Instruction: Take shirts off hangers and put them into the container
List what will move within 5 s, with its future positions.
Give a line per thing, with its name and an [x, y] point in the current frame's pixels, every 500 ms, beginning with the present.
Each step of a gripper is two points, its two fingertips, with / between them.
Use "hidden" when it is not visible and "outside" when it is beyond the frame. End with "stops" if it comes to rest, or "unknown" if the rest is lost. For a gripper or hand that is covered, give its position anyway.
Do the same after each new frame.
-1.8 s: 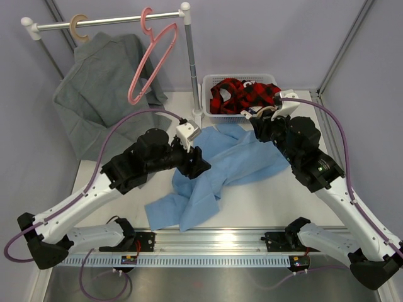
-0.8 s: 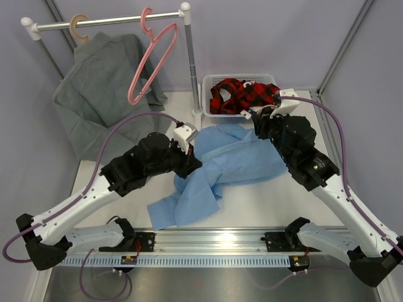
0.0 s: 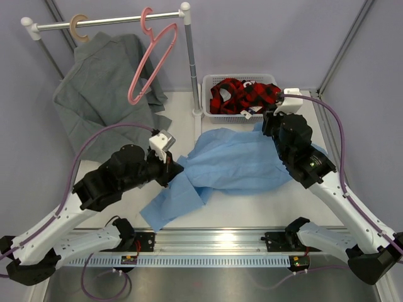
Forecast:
light blue shirt: [224, 171] [225, 170] [232, 173] [229, 176] [227, 179] [226, 181] [228, 179] [230, 178] stops
beige hanger: [261, 137] [261, 131] [263, 137] [257, 145] [250, 152] [240, 158] [221, 159] [202, 160] [171, 143] [165, 90] [162, 57]
robot's left gripper: [183, 168]/[183, 168] [179, 182]/[179, 182] [183, 182]/[196, 191] [197, 148]/[210, 166] [222, 164]/[223, 165] [217, 168]/[217, 169] [207, 174]/[207, 174] [191, 175]/[191, 176] [145, 169]/[146, 169] [152, 110]/[152, 110] [152, 66]/[152, 67]
robot's right gripper: [266, 112]/[271, 112] [279, 101]/[284, 101] [272, 107]/[278, 106] [250, 126]/[254, 124] [243, 126]/[247, 123] [245, 133]/[262, 126] [256, 152]/[274, 152] [262, 159]/[262, 159] [278, 161]/[278, 161] [260, 168]/[275, 173] [258, 167]/[276, 172]

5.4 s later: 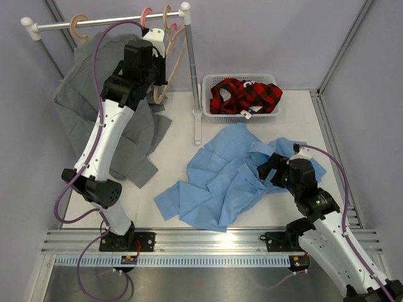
light blue shirt: [232, 176] [232, 176] [232, 176] [232, 176] [232, 176] [234, 176] [237, 176] [250, 154] [245, 162] [246, 162] [248, 162]
robot's left gripper: [162, 71]/[162, 71] [153, 74]/[173, 76] [121, 65]/[151, 68] [106, 119]/[135, 120] [112, 136]/[139, 136] [110, 136]/[137, 136] [108, 136]/[135, 136] [108, 136]/[135, 136] [109, 136]/[136, 136] stops
robot's right gripper: [259, 168]/[277, 173] [258, 168]/[277, 173] [237, 168]/[256, 166] [186, 193]/[203, 179] [176, 189]/[192, 177] [180, 186]/[194, 176] [187, 183]/[187, 183] [268, 107]/[268, 107] [285, 166]/[285, 166] [287, 147]/[303, 161] [315, 166]/[322, 186]

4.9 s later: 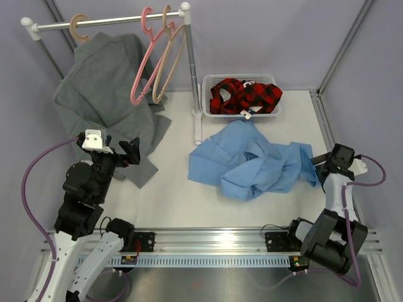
light blue shirt: [248, 162] [248, 162] [243, 161] [236, 163] [227, 169] [224, 171] [222, 171] [220, 170] [232, 126] [246, 66] [245, 66]
robot's right gripper: [316, 165]/[324, 184] [311, 169]/[316, 182] [309, 162]/[309, 162] [236, 144]/[236, 144] [207, 176]/[207, 176] [213, 149]/[235, 148] [230, 162]/[250, 166] [229, 164]/[230, 164] [238, 133]/[238, 134] [265, 31]/[265, 31] [244, 64]/[244, 64]

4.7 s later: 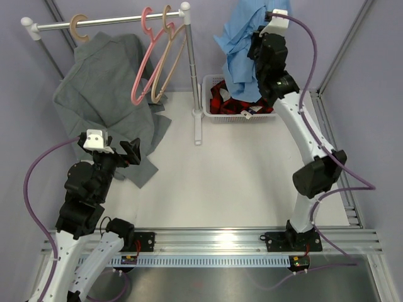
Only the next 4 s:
light blue shirt: [249, 45] [242, 85] [241, 97] [241, 101] [242, 104] stops
white plastic basket: [241, 98] [241, 98] [240, 103] [241, 105] stops
red and black plaid shirt: [244, 97] [244, 97] [243, 102] [244, 104] stops
robot's left gripper: [112, 137]/[138, 138] [113, 137]/[139, 138] [112, 137]/[139, 138] [112, 137]/[138, 138] [111, 137]/[137, 137] [108, 136]/[135, 136] [97, 149]/[124, 150] [93, 168]/[120, 168] [93, 174]/[120, 174]
robot's right gripper: [257, 38]/[257, 38] [240, 79]/[241, 79] [241, 90]/[241, 90] [243, 105]/[243, 105] [240, 90]/[256, 91] [253, 80]/[276, 82] [303, 120]/[330, 123] [316, 156]/[343, 159] [316, 158]/[343, 161]

